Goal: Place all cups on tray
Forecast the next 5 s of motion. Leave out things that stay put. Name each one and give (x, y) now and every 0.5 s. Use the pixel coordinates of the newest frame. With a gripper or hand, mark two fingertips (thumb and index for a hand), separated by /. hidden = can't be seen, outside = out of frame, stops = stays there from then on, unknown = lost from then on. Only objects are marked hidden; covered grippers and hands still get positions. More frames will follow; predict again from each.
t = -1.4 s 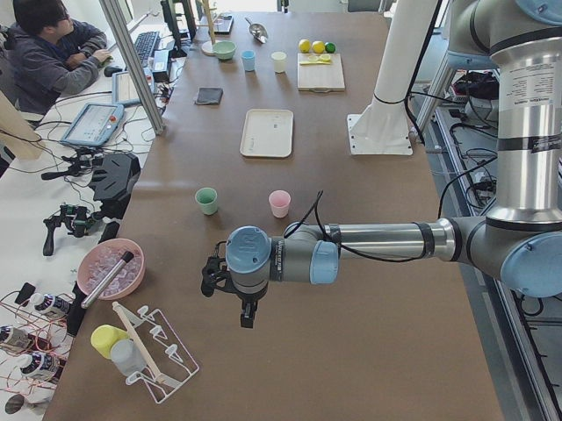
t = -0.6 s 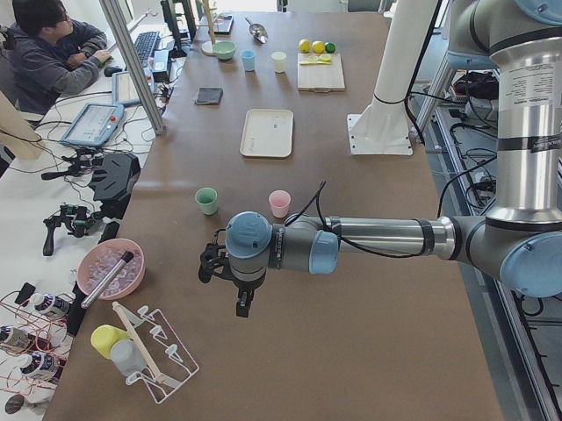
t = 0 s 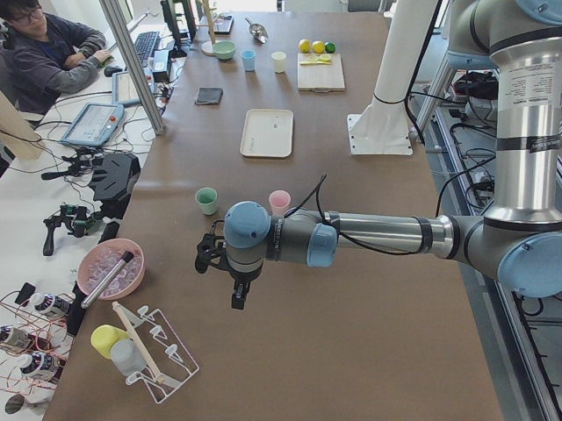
green cup: (206, 201) (206, 201) (206, 201) (206, 201) (206, 201) (206, 201) (207, 201) (209, 201) (210, 200) (219, 168) (230, 144)
hand on the left: (82, 55)/(72, 66) (68, 44)/(59, 45) (54, 32)/(46, 24) (47, 27)/(40, 14) (49, 31)/(42, 17) stops
robot's left gripper: (241, 302)/(249, 270) (222, 280)/(235, 250) (210, 265)/(228, 237) (198, 240)/(216, 214) (189, 219)/(204, 195) (191, 211)/(202, 191) (193, 213)/(203, 196) (201, 215)/(209, 201) (207, 207)/(208, 207) (210, 180)/(210, 180) (232, 154)/(232, 153)
robot's right gripper: (278, 8)/outside (274, 2)/outside outside (261, 7)/(260, 1) (256, 28)/(256, 21) (257, 36)/(257, 28) stops

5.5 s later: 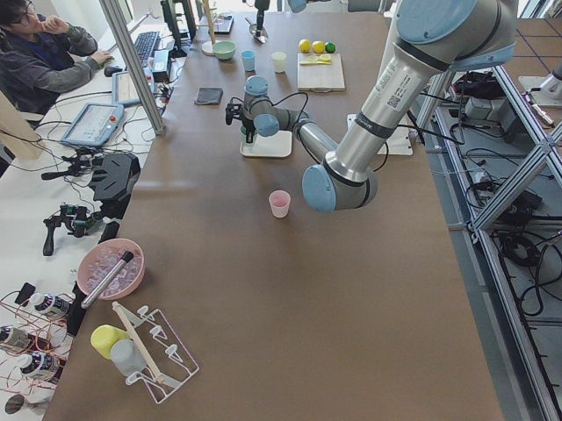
pink cup: (279, 203) (279, 203) (279, 203) (279, 203) (279, 203) (279, 203) (278, 200) (278, 193) (278, 168) (278, 143) (278, 136)
hand on the left: (50, 31)/(42, 18) (53, 28)/(44, 29) (57, 29)/(48, 34) (60, 31)/(52, 36) outside outside outside outside outside outside outside
robot's left gripper: (249, 142)/(249, 142) (249, 142)/(249, 135) (242, 149)/(246, 132) (251, 178)/(258, 160) (258, 210)/(267, 191) (262, 216)/(272, 198) (270, 218)/(280, 201) (272, 203)/(273, 202) (267, 166)/(267, 165) (275, 144)/(275, 143) (272, 141)/(273, 136)

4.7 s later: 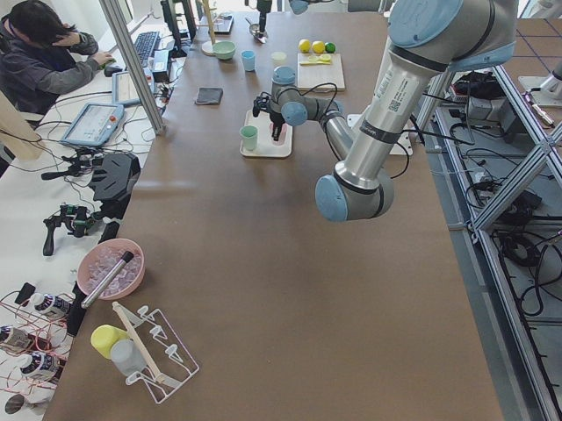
blue cup: (249, 60) (249, 60) (249, 60) (249, 60) (248, 61) (247, 67) (249, 80) (258, 102) (256, 106) (254, 109) (254, 111)
hand on the left: outside (63, 25)/(54, 25) (61, 22)/(52, 20) (58, 17)/(49, 12) (54, 13)/(46, 3) (53, 13)/(45, 3) (52, 12)/(44, 2) (52, 11)/(44, 2) stops
robot's left gripper: (275, 141)/(276, 141) (268, 140)/(271, 130) (245, 151)/(252, 134) (236, 162)/(245, 145) (235, 167)/(245, 150) (231, 168)/(241, 151) (226, 175)/(237, 158) stops
robot's right gripper: (260, 38)/(260, 30) (257, 42)/(257, 34) (248, 49)/(248, 40) (249, 53)/(249, 45) (250, 59)/(249, 53) (246, 58)/(246, 58) (247, 75)/(247, 75) (260, 100)/(260, 100) (257, 101)/(257, 100) (251, 99)/(254, 92) (259, 75)/(260, 67)

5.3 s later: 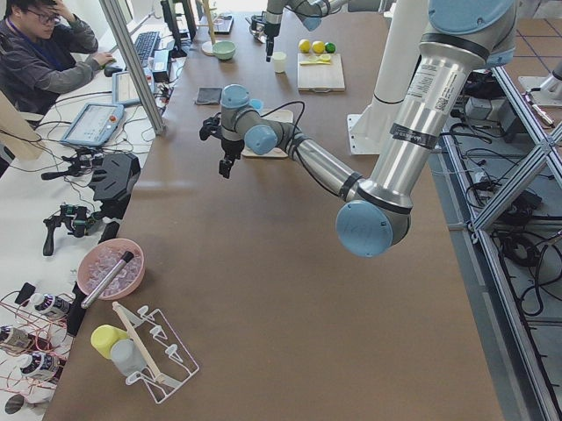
cream cup: (278, 61) (278, 61) (278, 61) (278, 61) (275, 66) (270, 72) (271, 87) (275, 107) stops
robot's left gripper: (226, 177)/(237, 160) (226, 177)/(237, 160) (226, 177)/(237, 159) (227, 175)/(237, 158) (227, 175)/(237, 157) (227, 175)/(237, 158) (227, 175)/(237, 158) (227, 175)/(238, 158) (228, 175)/(238, 158) (221, 191)/(233, 172) (201, 235)/(218, 213)
robot's right gripper: (266, 63)/(266, 54) (275, 50)/(272, 41) (276, 52)/(274, 43) (275, 60)/(274, 52) (278, 62)/(277, 56) (273, 62)/(273, 62) (269, 83)/(269, 83) (275, 101)/(276, 100) (268, 97)/(272, 89) (254, 58)/(255, 48) (261, 20)/(258, 10)

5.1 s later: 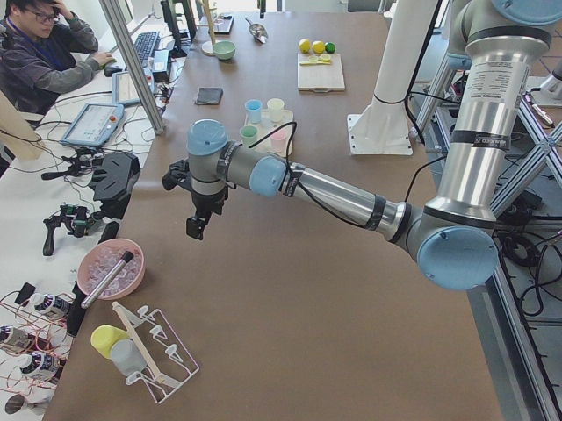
hand on the right: (107, 54)/(115, 59) (107, 54)/(115, 59) (107, 54)/(115, 59) (107, 54)/(115, 59) (107, 53)/(115, 59) (107, 53)/(115, 58) (106, 53)/(114, 58) (103, 50)/(112, 55) (97, 46)/(106, 50) stops
robot's left gripper: (200, 254)/(219, 230) (221, 335)/(234, 303) (230, 336)/(239, 302) (243, 329)/(250, 295) (251, 335)/(258, 301) stops
robot's right gripper: (265, 15)/(262, 5) (284, 11)/(282, 3) stops

